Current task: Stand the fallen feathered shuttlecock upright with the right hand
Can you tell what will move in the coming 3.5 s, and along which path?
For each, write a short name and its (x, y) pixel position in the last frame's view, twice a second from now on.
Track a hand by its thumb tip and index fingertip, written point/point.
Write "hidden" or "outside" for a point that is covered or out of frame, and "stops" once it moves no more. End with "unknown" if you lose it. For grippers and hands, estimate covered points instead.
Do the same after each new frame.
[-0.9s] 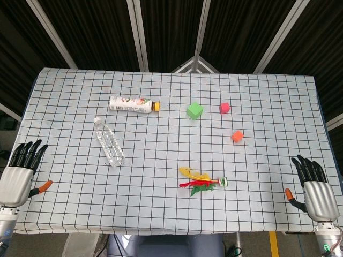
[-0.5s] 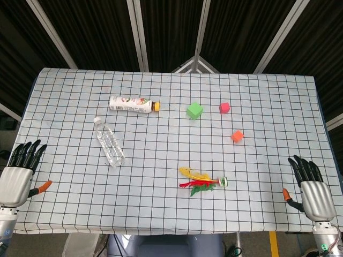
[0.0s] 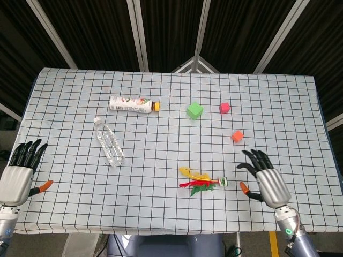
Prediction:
colorful feathered shuttlecock: (204, 182) (204, 182) (204, 182) (203, 182) (201, 182) (210, 174) (217, 167) (219, 165)
right robot hand: (241, 183)/(237, 167) (198, 192)/(193, 179) (189, 192)/(186, 183) (185, 190)/(184, 185) (184, 187)/(184, 184) (202, 171)/(201, 168) (232, 162)/(230, 146) (250, 170)/(250, 142)

